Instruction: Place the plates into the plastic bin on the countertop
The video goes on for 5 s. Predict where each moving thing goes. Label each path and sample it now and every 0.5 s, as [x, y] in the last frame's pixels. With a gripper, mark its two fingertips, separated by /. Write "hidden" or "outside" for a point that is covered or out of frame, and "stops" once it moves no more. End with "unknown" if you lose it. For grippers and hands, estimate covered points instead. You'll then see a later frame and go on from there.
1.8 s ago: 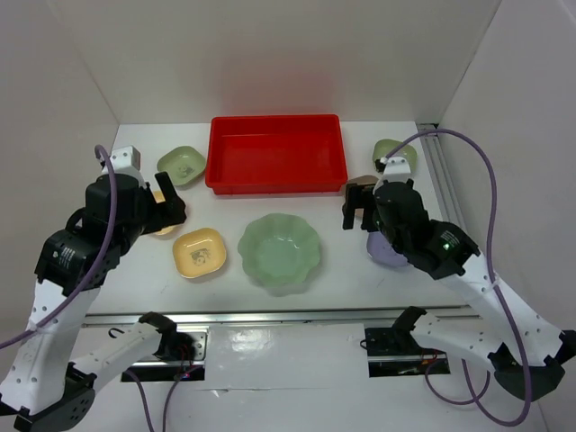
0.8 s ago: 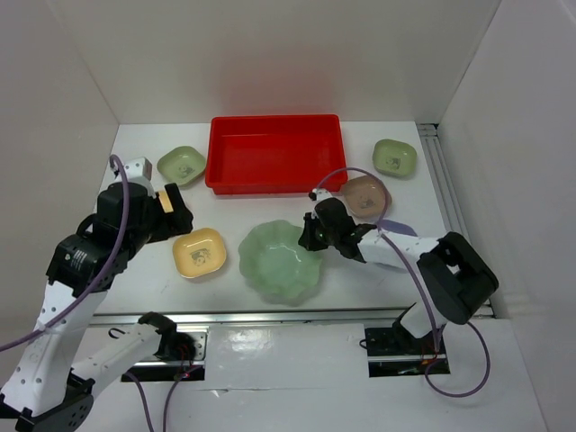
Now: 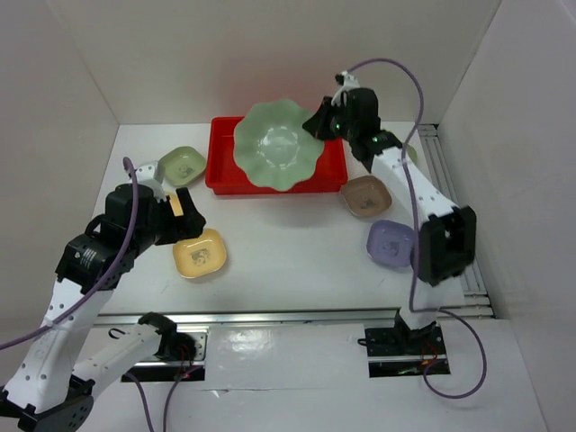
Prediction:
purple square plate: [392, 243] [392, 243] [392, 243] [392, 243] [392, 243] [392, 243] [383, 251] [350, 214] [301, 148] [275, 140] [280, 155]
robot's left gripper: [171, 224]/[204, 219] [180, 231]/[211, 227] [191, 236]/[221, 233] [252, 251]/[271, 247] [320, 241]/[344, 239] [355, 236]/[376, 238] [368, 244]/[368, 244] [340, 219]/[340, 219] [265, 133]/[265, 133] [256, 151]/[259, 149] [251, 153]/[269, 142]
robot's right gripper: [304, 126]/[304, 126] [302, 137]/[302, 138] [290, 121]/[308, 128] [332, 96]/[361, 103] [379, 145]/[414, 157] [413, 149]/[447, 167] [419, 150]/[453, 167] [419, 146]/[454, 164] [403, 147]/[438, 162] [386, 151]/[419, 164] [379, 182]/[407, 195]

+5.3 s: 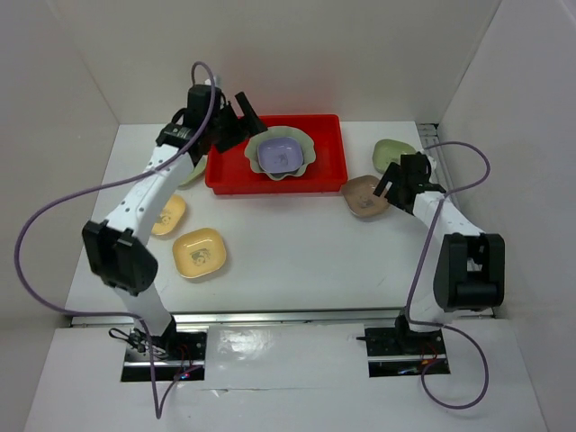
brown square plate: [366, 196] [364, 197] [371, 187] [359, 150] [294, 143] [275, 133] [277, 150] [280, 154] stops
yellow square plate: [199, 253] [199, 253] [199, 253] [199, 253] [199, 253] [199, 253] [199, 253] [199, 253] [202, 248] [248, 223] [274, 168]
robot's left gripper: [241, 142]/[265, 128] [228, 172]/[255, 161] [212, 175]/[240, 163] [183, 224]/[212, 207] [178, 266]/[205, 249] [185, 266]/[212, 251] [187, 265]/[212, 251] [202, 259]/[227, 247] [228, 245]/[228, 245] [270, 222]/[270, 222] [305, 157]/[305, 157]
robot's right gripper: [380, 194]/[404, 207] [387, 207]/[388, 208] [415, 202]/[415, 202] [379, 156]/[379, 156] [319, 148]/[319, 148] [299, 144]/[299, 144] [283, 139]/[307, 151] [280, 119]/[309, 129] [299, 135]/[327, 144] [353, 126]/[382, 142] [387, 143]/[415, 163]

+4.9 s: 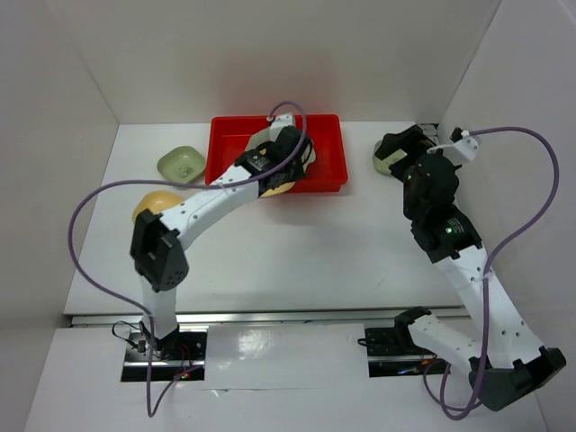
yellow square plate: [273, 175] [278, 151] stops
yellow square plate: [159, 212] [159, 212] [159, 212] [159, 212] [159, 212] [154, 214] [148, 216] [142, 218] [210, 185] [272, 150] [285, 147]
robot's left gripper: [295, 170]/[295, 170] [301, 139]/[301, 139] [286, 143]/[310, 139] [203, 136]/[231, 119] [160, 201]/[189, 190] [167, 216]/[193, 209] [170, 217]/[171, 216] [159, 203]/[160, 203] [241, 129]/[242, 128] [285, 132]/[286, 132] [289, 127]/[300, 123]
robot's right gripper: [387, 135]/[415, 156] [383, 155]/[411, 173] [379, 162]/[407, 179] [348, 168]/[377, 179] [326, 174]/[354, 178] [326, 180]/[353, 181] [327, 179]/[354, 180] [334, 174]/[362, 177] [368, 169]/[395, 182] [374, 172]/[399, 186] [376, 174]/[401, 189]

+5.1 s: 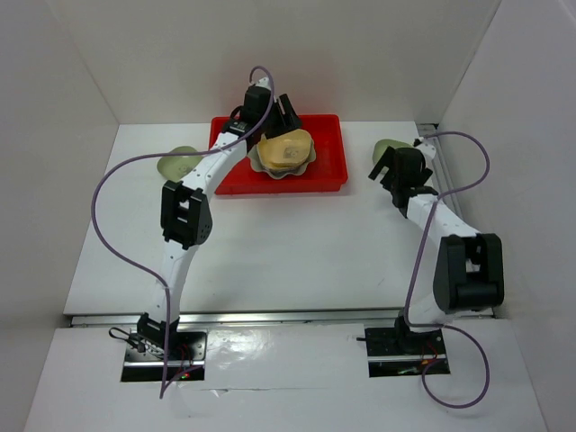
green square plate: [394, 158] [394, 158] [397, 159] [396, 156] [378, 133] [294, 107] [281, 146] stops
green square plate: [181, 166] [181, 166] hidden [181, 166] [181, 166] [181, 166] [181, 166] [181, 166] [181, 167] [201, 144] [264, 96]
robot's left gripper: [284, 129]/[301, 123] [270, 139]/[295, 130] [243, 164]/[271, 157] [225, 176]/[255, 169] [198, 217]/[230, 212] [184, 226]/[215, 218] [168, 183]/[194, 167] [166, 190]/[186, 176] [161, 191]/[173, 181] [156, 166]/[156, 166] [247, 111]/[247, 111]
robot's right gripper: [378, 171]/[403, 186] [394, 141]/[419, 154] [414, 168]/[433, 178] [415, 166]/[415, 166] [397, 147]/[397, 147] [317, 115]/[317, 115] [292, 144]/[318, 148] [293, 100]/[325, 104] [303, 98]/[336, 101] [308, 112]/[341, 115] [362, 107]/[396, 118]

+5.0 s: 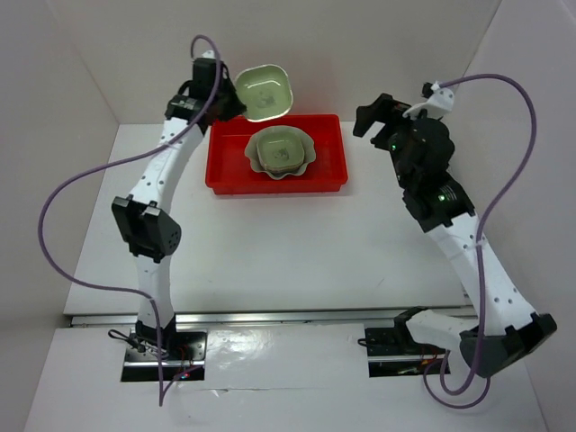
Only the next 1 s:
green square plate: [263, 93] [280, 136] [281, 149]
robot's left gripper: [242, 108]/[242, 108] [262, 140]/[266, 138] [242, 148]/[267, 138]
robot's right gripper: [360, 108]/[394, 118] [366, 123]/[398, 132] [360, 131]/[392, 139]

